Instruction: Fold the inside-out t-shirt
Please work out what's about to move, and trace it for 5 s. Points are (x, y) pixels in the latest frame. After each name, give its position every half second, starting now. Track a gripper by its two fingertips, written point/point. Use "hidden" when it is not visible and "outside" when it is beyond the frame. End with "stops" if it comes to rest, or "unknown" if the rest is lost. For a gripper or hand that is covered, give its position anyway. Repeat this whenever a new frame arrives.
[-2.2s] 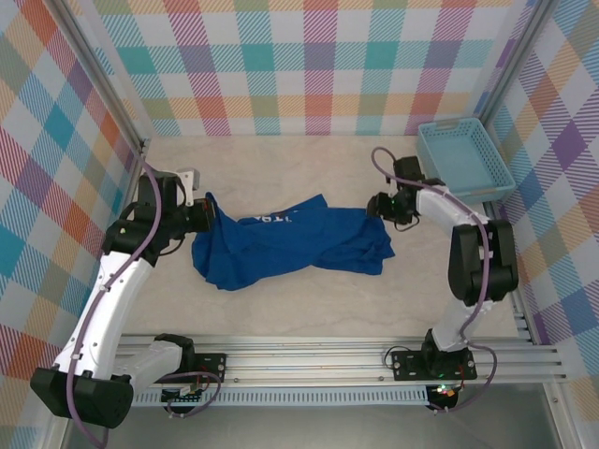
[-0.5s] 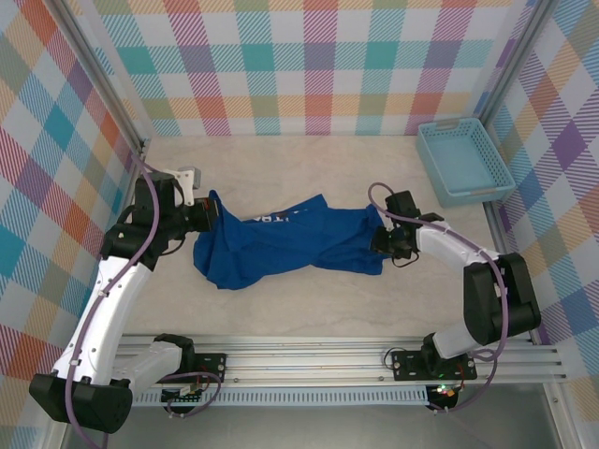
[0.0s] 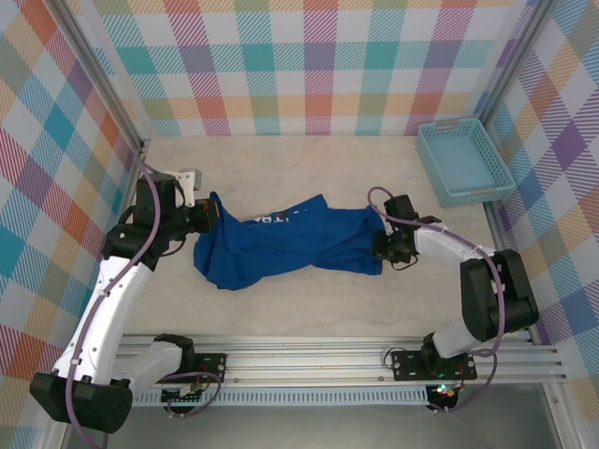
blue t-shirt: (285, 242) (284, 240) (293, 206) (281, 206) (302, 199) (289, 217) (284, 222) (288, 216) (293, 209) (298, 204) (298, 204)
robot's left gripper: (213, 208)/(213, 208) (206, 205)/(206, 205) (134, 145)/(134, 145) outside (148, 72)/(149, 72) (189, 140)/(208, 134) (209, 223)/(228, 212) (224, 279)/(246, 274) (238, 252)/(247, 251) (225, 252)/(246, 248) (227, 300)/(239, 296)
robot's right gripper: (376, 253)/(382, 254) (392, 233)/(392, 233) (451, 143)/(451, 144) (510, 169)/(510, 169) (451, 100)/(451, 100) (376, 136)/(393, 137) (367, 236)/(386, 238) (383, 246)/(388, 248) (419, 227)/(419, 227) (416, 227)/(417, 227) (413, 228)/(413, 228)

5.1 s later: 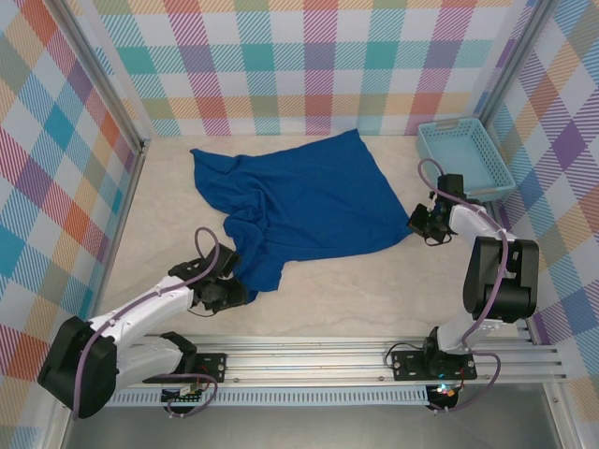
blue t-shirt: (298, 204) (298, 204) (298, 204) (297, 203) (297, 199) (296, 195) (299, 195) (289, 161) (275, 118) (292, 134) (298, 209)
robot's left gripper: (229, 302)/(241, 299) (236, 302)/(246, 299) (236, 301)/(244, 300) (236, 301)/(246, 300) (238, 300)/(239, 300) (206, 236)/(206, 236) (110, 157)/(110, 157) (121, 99)/(121, 99) (130, 32)/(130, 31) (180, 141)/(180, 141) (225, 282)/(225, 282)
robot's right gripper: (413, 228)/(413, 228) (412, 228)/(412, 228) (412, 228)/(412, 228) (411, 228)/(411, 228) (411, 228)/(411, 228) (418, 206)/(418, 206) (476, 148)/(476, 148) (472, 127)/(472, 127) (453, 22)/(453, 22) (425, 146)/(425, 146) (405, 242)/(405, 242)

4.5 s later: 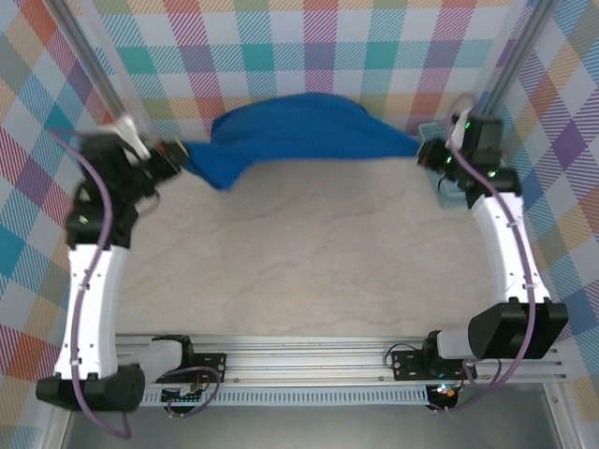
blue t-shirt: (292, 134) (298, 209) (303, 206) (306, 208) (308, 210) stops
robot's left gripper: (183, 146)/(183, 145) (225, 282)/(225, 282) (222, 267)/(222, 267) (225, 293)/(225, 293) (226, 292)/(227, 292) (226, 291)/(226, 291) (225, 290)/(226, 290) (234, 308)/(235, 307) (242, 303)/(242, 303) (245, 289)/(245, 289) (247, 288)/(247, 288)
robot's right gripper: (424, 149)/(424, 149) (405, 242)/(405, 242) (429, 240)/(429, 240) (435, 247)/(440, 250) (307, 269)/(320, 265) (259, 293)/(271, 287) (271, 295)/(272, 294) (288, 307)/(295, 302) (323, 266)/(340, 262) (422, 257)/(441, 270) (426, 260)/(438, 270)

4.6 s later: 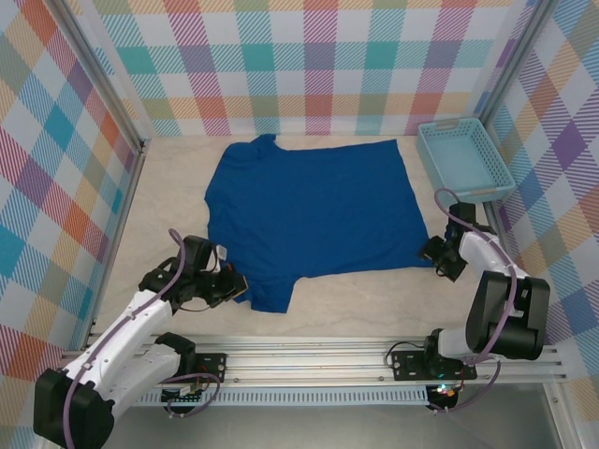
blue t-shirt: (308, 214) (308, 214) (308, 214) (308, 213) (309, 215) (308, 218) (308, 217) (308, 210) (307, 202) stops
robot's left gripper: (246, 287)/(246, 287) (247, 288)/(247, 288) (247, 287)/(247, 287) (246, 279)/(246, 279) (233, 275)/(233, 275) (216, 294)/(216, 294) (217, 270)/(217, 270) (217, 214)/(217, 213) (218, 190)/(218, 190) (223, 187)/(223, 187) (227, 177)/(231, 174)
robot's right gripper: (424, 258)/(442, 271) (427, 261)/(438, 270) (433, 264)/(435, 266) (436, 255)/(436, 255) (432, 268)/(432, 269) (434, 268)/(434, 268) (433, 266)/(433, 266) (424, 230)/(424, 230) (417, 215)/(417, 215) (408, 206)/(417, 211) (404, 194)/(416, 200)

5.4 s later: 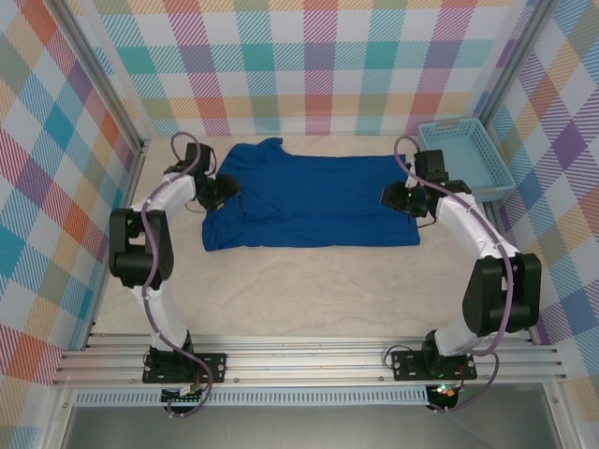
robot's left gripper: (224, 203)/(238, 192) (246, 219)/(256, 214) (253, 193)/(253, 193) (267, 179)/(276, 176) (226, 192)/(238, 186) (225, 191)/(236, 184) (233, 185)/(240, 180) (225, 189)/(235, 184) (221, 187)/(234, 179) (224, 217)/(237, 208) (222, 231)/(236, 222)
robot's right gripper: (387, 199)/(400, 204) (385, 208)/(398, 213) (385, 211)/(398, 215) (384, 213)/(397, 217) (315, 216)/(330, 214) (266, 197)/(280, 196) (264, 193)/(269, 193) (277, 195)/(279, 195) (281, 191)/(287, 191) (327, 196)/(340, 197) (387, 228)/(399, 233)

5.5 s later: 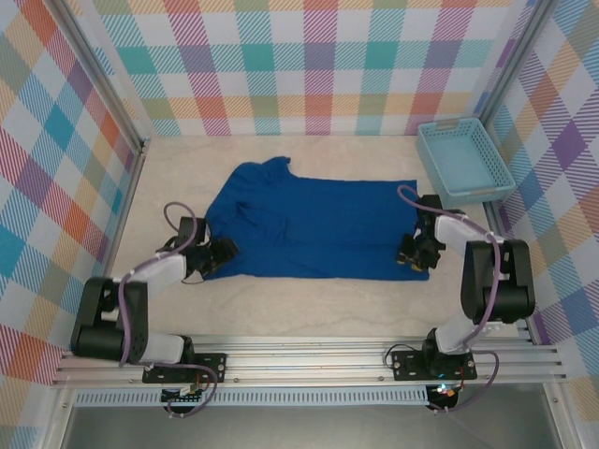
robot's left gripper: (221, 262)/(234, 252) (231, 234)/(243, 226) (251, 220)/(260, 215) (252, 207)/(265, 201) (226, 206)/(238, 197) (221, 227)/(234, 218) (225, 181)/(241, 173) (248, 174)/(255, 170) (259, 167)/(259, 167) (241, 168)/(251, 165) (246, 177)/(253, 175)
robot's right gripper: (402, 261)/(412, 266) (398, 241)/(410, 246) (393, 239)/(406, 244) (390, 224)/(405, 230) (385, 214)/(400, 219) (388, 233)/(403, 237) (383, 208)/(397, 212) (381, 214)/(395, 219) (380, 217)/(394, 221) (379, 220)/(393, 224) (378, 222)/(392, 226)

